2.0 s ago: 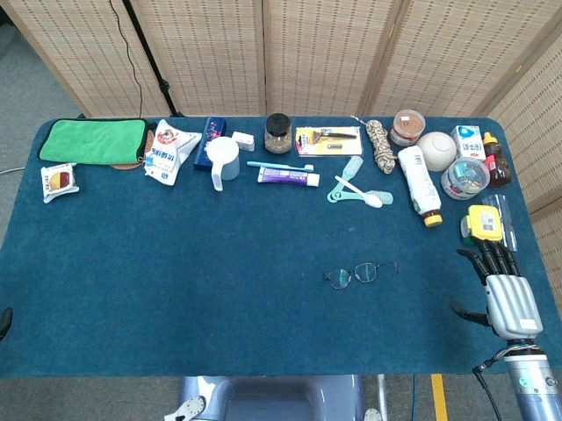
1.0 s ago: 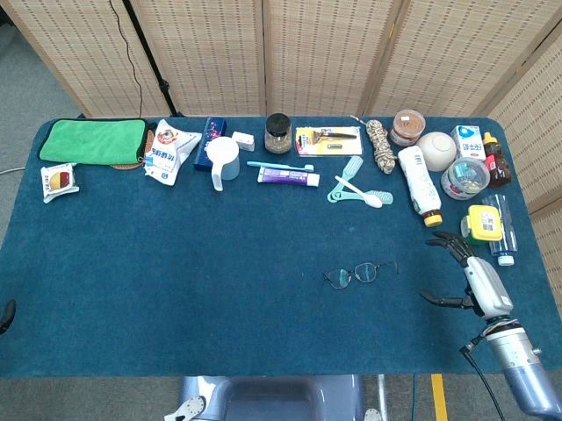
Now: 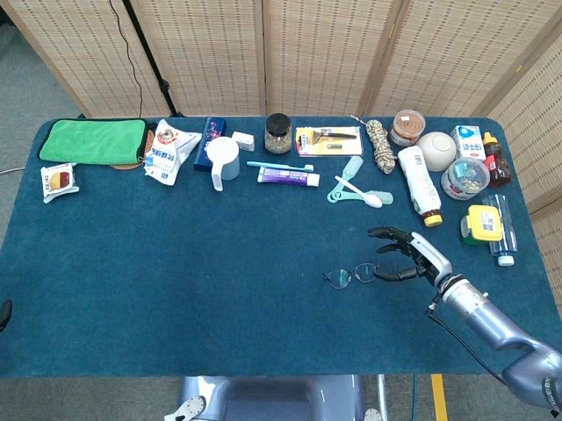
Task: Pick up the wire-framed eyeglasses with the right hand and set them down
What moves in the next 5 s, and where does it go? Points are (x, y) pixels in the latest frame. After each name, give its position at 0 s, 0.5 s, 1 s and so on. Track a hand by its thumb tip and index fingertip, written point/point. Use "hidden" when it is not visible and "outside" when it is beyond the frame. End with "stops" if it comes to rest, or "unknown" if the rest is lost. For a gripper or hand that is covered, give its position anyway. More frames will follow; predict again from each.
wire-framed eyeglasses: (357, 275) (356, 276) (355, 284) (350, 297) (348, 300) (348, 300) (348, 300) (348, 300) (348, 300) (346, 302) (343, 305)
right hand: (374, 274)/(378, 251) (366, 289)/(367, 273) (369, 324)/(366, 305) (358, 353)/(355, 332) (353, 360)/(350, 333) (375, 333)/(359, 288) (392, 319)/(375, 273) (392, 314)/(370, 273) (388, 315)/(363, 274) (381, 312)/(358, 280) (369, 300)/(354, 280)

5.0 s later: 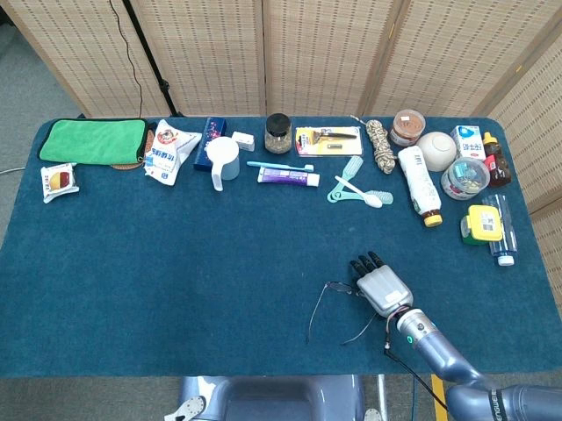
wire-framed eyeglasses: (343, 305) (341, 307) (342, 296) (345, 296) (349, 300) (349, 300) (349, 300) (349, 300) (349, 299) (354, 294) (360, 290)
right hand: (369, 300)/(354, 280) (357, 296)/(346, 264) (361, 284)/(350, 250) (366, 283)/(353, 247) (373, 282)/(360, 254) (379, 286)/(357, 241) (352, 312)/(324, 253) (329, 331)/(297, 275) (328, 325)/(295, 272) (342, 313)/(309, 262) (356, 303)/(326, 253)

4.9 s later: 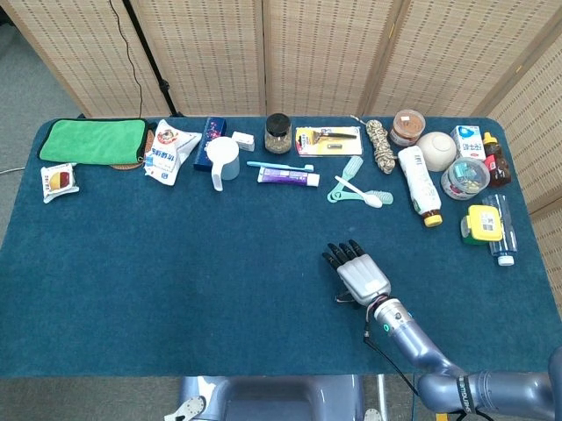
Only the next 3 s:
wire-framed eyeglasses: (361, 291) (358, 285) (355, 279) (355, 279) (355, 279) (355, 280) (357, 283)
right hand: (354, 304)/(323, 254) (365, 299)/(336, 247) (365, 289)/(340, 238) (360, 282)/(336, 228) (356, 276)/(336, 221) stops

